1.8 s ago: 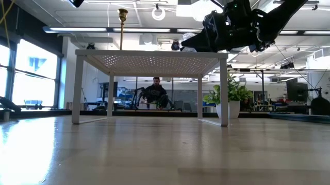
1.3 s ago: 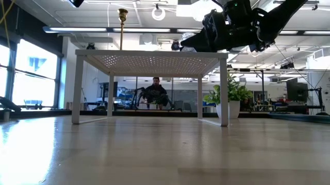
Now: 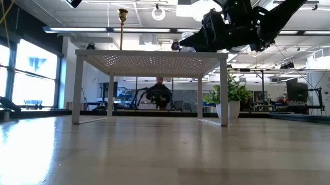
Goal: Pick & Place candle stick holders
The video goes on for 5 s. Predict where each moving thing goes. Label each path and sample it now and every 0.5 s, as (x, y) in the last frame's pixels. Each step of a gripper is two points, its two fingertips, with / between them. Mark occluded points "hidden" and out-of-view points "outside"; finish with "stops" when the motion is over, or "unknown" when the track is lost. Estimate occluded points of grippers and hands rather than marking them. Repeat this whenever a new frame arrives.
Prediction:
robot's right gripper: (180, 41)/(179, 48) (180, 42)/(179, 48) (194, 37)/(192, 44) (214, 25)/(212, 33) outside outside outside outside outside outside outside

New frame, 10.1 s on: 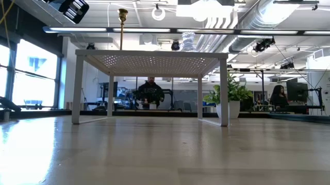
tall brass candlestick holder: hidden (256, 47) (159, 26) (114, 20) (87, 9) (75, 5) (74, 5) (91, 20) (94, 22) (91, 21) (94, 19)
robot's left gripper: outside outside outside (125, 2)/outside outside outside (123, 0)/outside (121, 8)/(120, 7) (121, 8)/(121, 7) (120, 7)/(119, 7) outside

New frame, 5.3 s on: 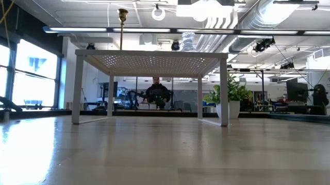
tall brass candlestick holder: hidden hidden (98, 20) (101, 22) (99, 24) (97, 25) (102, 25) (108, 27) (110, 28) (114, 28) (118, 28)
robot's left gripper: outside outside outside (116, 14)/(116, 14) (103, 5)/(103, 5) (103, 7)/(103, 7) (111, 11)/(111, 11) (117, 18)/(116, 18) (118, 21)/(117, 21) (118, 23)/(118, 23) (124, 29)/(124, 29)

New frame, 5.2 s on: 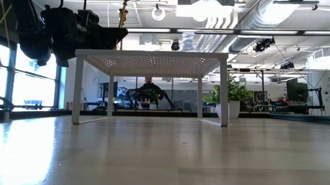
robot's left gripper: (126, 31)/(126, 31) (126, 39)/(126, 38) (125, 42)/(124, 42) (126, 43)/(124, 41) (128, 42)/(121, 36) (127, 39)/(120, 33) (127, 39)/(120, 33) (124, 33)/(117, 27) (117, 37)/(115, 32) (102, 23)/(97, 15) outside

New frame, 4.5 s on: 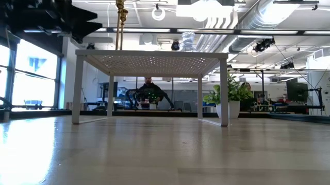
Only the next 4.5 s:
robot's left gripper: (102, 23)/(97, 15) outside outside outside outside outside outside outside outside outside

